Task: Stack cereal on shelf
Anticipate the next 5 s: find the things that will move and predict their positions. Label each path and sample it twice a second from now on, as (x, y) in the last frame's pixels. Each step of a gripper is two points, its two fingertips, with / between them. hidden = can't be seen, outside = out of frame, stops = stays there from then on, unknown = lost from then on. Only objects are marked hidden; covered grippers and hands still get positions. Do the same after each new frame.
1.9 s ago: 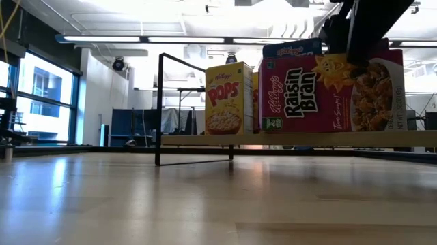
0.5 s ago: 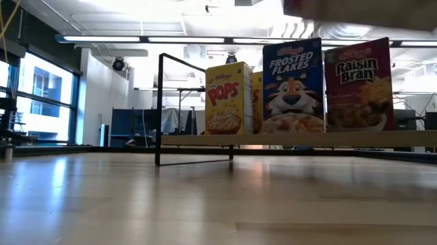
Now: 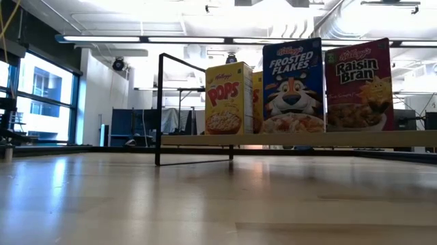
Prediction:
purple Raisin Bran cereal box: hidden hidden hidden hidden hidden hidden hidden (285, 8) (312, 9) (345, 10) (386, 18)

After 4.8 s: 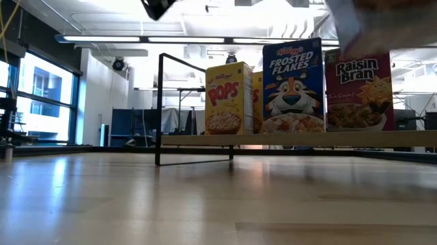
purple Raisin Bran cereal box: (386, 12) (387, 27) (377, 44) (350, 66) (350, 69) (351, 71) (353, 71) stops
blue Frosted Flakes cereal box: (293, 86) (293, 86) (290, 87) (282, 88) (279, 88) stops
robot's right gripper: outside outside/(387, 7) (376, 11)/(379, 26) (347, 36)/(352, 46) (343, 31)/(348, 42) (352, 43)/(355, 57) (353, 45)/(355, 59) (367, 23)/(366, 54) outside outside outside

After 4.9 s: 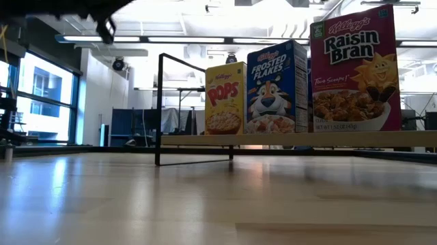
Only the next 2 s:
robot's left gripper: outside (122, 12)/(122, 12) (115, 26)/(115, 26) stops
robot's right gripper: outside outside outside outside (362, 15)/(362, 15)

